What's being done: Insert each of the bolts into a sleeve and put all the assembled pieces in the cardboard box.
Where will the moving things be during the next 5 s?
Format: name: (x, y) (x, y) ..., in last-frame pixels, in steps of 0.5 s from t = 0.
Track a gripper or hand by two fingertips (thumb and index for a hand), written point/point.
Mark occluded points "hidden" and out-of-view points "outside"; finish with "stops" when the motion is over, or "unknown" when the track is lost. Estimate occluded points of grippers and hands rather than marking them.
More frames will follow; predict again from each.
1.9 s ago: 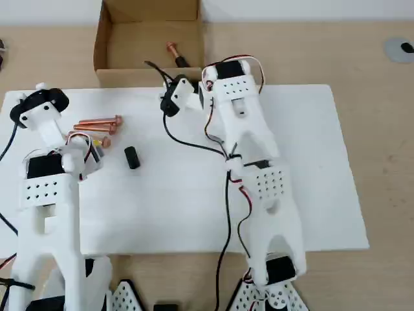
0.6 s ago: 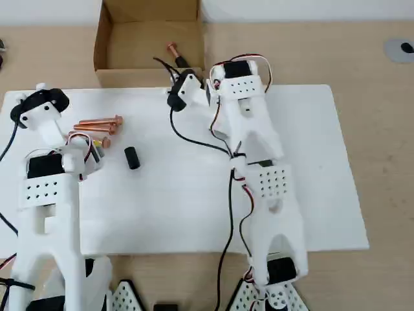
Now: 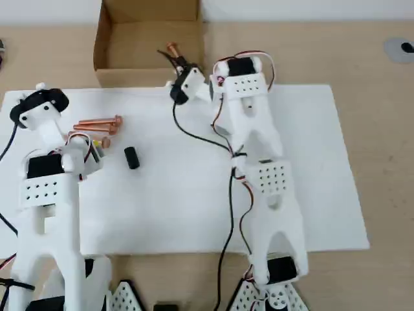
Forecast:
copper bolt: (90, 139) (90, 139) (90, 139) (90, 139) (90, 139) (90, 139) (90, 139) (90, 139) (90, 139) (92, 133) (94, 130)
left gripper: (96, 141)/(84, 148) (96, 141)/(84, 148) (85, 127)/(73, 137) (74, 130)/(64, 141) (71, 132)/(62, 143) (72, 135)/(63, 145) (73, 135)/(64, 145) (75, 129)/(65, 140) (77, 124)/(65, 136) (78, 125)/(66, 137) (81, 123)/(67, 136)
right gripper: (228, 121)/(224, 110) (223, 110)/(220, 98) (220, 121)/(219, 110) (224, 130)/(224, 119) (229, 139)/(230, 128) (230, 143)/(232, 131) stops

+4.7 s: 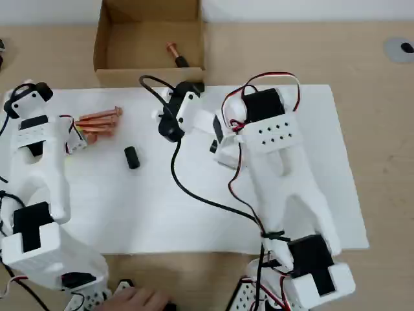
copper bolt: (77, 132) (76, 133) (76, 133) (76, 133) (76, 133) (74, 137) (73, 141) hidden (57, 160) (73, 168) (85, 175)
left gripper: (78, 128)/(67, 139) (82, 120)/(67, 134) (83, 112)/(67, 132) (80, 114)/(68, 136) (80, 124)/(69, 139) (79, 133)/(70, 143) (77, 138)/(70, 145) (65, 138)/(57, 143) (62, 157)/(54, 160) (71, 174)/(65, 169) (78, 173)/(72, 166)
right gripper: (231, 144)/(232, 133) (231, 144)/(232, 133) (231, 144)/(232, 133) (231, 144)/(232, 133) (231, 144)/(232, 133) (231, 144)/(232, 133) (231, 144)/(232, 133) (231, 144)/(232, 133) (231, 144)/(232, 133) (236, 143)/(238, 132) (240, 143)/(242, 131)
human hand: (159, 310)/(169, 297) (143, 310)/(154, 303) (134, 310)/(145, 306) outside outside outside outside outside outside outside outside

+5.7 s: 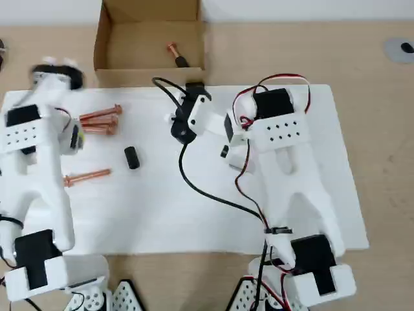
copper bolt: (87, 177) (87, 177) (87, 176) (87, 175) (87, 174) (87, 175) (86, 177) (86, 178) (83, 155) (81, 133) (94, 128)
left gripper: (82, 135)/(65, 143) (68, 196)/(69, 168) (69, 191)/(70, 170) (71, 186)/(71, 171) (80, 183)/(78, 172) (82, 187)/(80, 172) (78, 188)/(77, 174) (76, 181)/(76, 173) (76, 151)/(72, 149) (75, 120)/(69, 125) (92, 113)/(85, 117)
right gripper: (239, 145)/(241, 133) (239, 145)/(241, 133) (239, 145)/(241, 133) (239, 145)/(241, 133) (239, 145)/(241, 133) (239, 145)/(241, 133) (239, 145)/(241, 133) (238, 141)/(240, 130) (229, 119)/(236, 110) (220, 97)/(232, 91) (230, 117)/(243, 112)

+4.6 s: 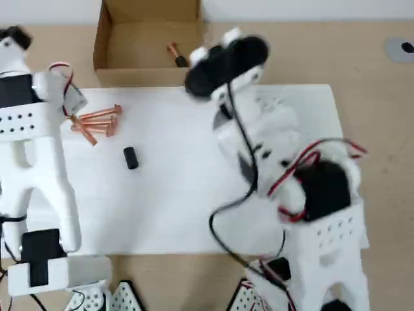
copper bolt: (81, 128) (97, 127) (123, 136) (142, 129) (149, 122) (154, 125) (160, 127) (165, 129) (173, 135) (179, 141) (182, 149)
black sleeve: hidden hidden (244, 133) (233, 134) (218, 141) (204, 149) (191, 158) (185, 164) (184, 167) hidden hidden
black sleeve: (195, 87) (195, 87) (195, 87) (195, 87) (195, 87) (195, 87) (195, 87) (195, 87) (195, 87) (195, 88) (200, 97)
left gripper: (75, 114)/(68, 120) (97, 113)/(89, 117) (127, 119)/(118, 121) (145, 113)/(136, 116) (150, 107)/(140, 111) (154, 109)/(143, 113) (160, 111)/(147, 115) (169, 115)/(155, 114) (179, 123)/(164, 123) (186, 130)/(171, 131) (185, 139)/(172, 140)
right gripper: (219, 93)/(232, 87) (233, 123)/(245, 118) (238, 138)/(252, 134) (227, 139)/(241, 134) (212, 146)/(226, 140) (198, 154)/(212, 148) (185, 163)/(199, 155) (179, 171)/(192, 162) (178, 173)/(191, 164) stops
human hand: outside outside outside outside outside outside outside outside (177, 163)/(197, 157) (183, 137)/(200, 128) (172, 128)/(190, 116)

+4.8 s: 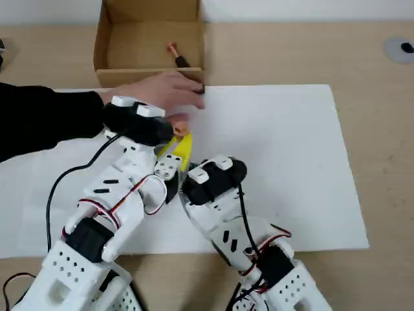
copper bolt: (182, 144) (182, 157) (182, 171) (187, 167) (201, 159) (201, 139) (198, 99) (193, 55) hidden hidden hidden
black sleeve: hidden hidden (183, 175) (188, 170) (201, 161) (202, 142) (202, 130) hidden hidden hidden hidden
black sleeve: (195, 88) (208, 111) (221, 134) (221, 132) (221, 132) (221, 132) (221, 132) hidden hidden hidden hidden
left gripper: (189, 134)/(175, 135) (179, 147)/(169, 147) (170, 161)/(164, 159) (177, 166)/(162, 163) (131, 147)/(113, 148) (112, 151)/(94, 154) (96, 154)/(79, 158) (92, 156)/(75, 162) (96, 163)/(80, 168) stops
right gripper: (179, 174)/(192, 165) (178, 175)/(191, 167) (177, 177)/(190, 169) (180, 174)/(194, 166) (193, 163)/(208, 157) (193, 143)/(209, 135) (190, 104)/(206, 96) (180, 51)/(194, 45) (166, 30)/(179, 26) (162, 40)/(175, 36) (167, 47)/(180, 43)
human hand: (187, 117)/(203, 106) (149, 143)/(170, 132) (111, 168)/(137, 157) (163, 131)/(184, 116) outside outside outside outside outside outside outside

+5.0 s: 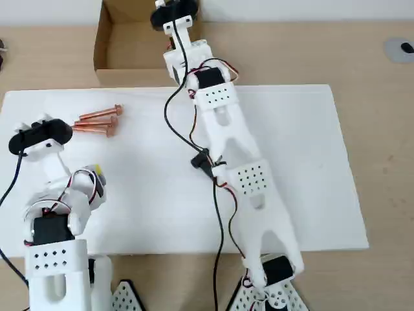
left gripper: (98, 165)/(81, 170) (98, 166)/(81, 171) (98, 163)/(82, 168) (89, 153)/(74, 161) (75, 142)/(62, 154) (73, 143)/(61, 156) (73, 147)/(61, 159) stops
right gripper: (167, 47)/(180, 43) (166, 49)/(183, 43) (179, 55)/(195, 48) (199, 78)/(212, 69) (223, 118)/(229, 102) (233, 133)/(236, 115) (226, 136)/(228, 118) (221, 140)/(221, 122) (219, 139)/(219, 122) (220, 137)/(220, 122) (222, 134)/(221, 120)

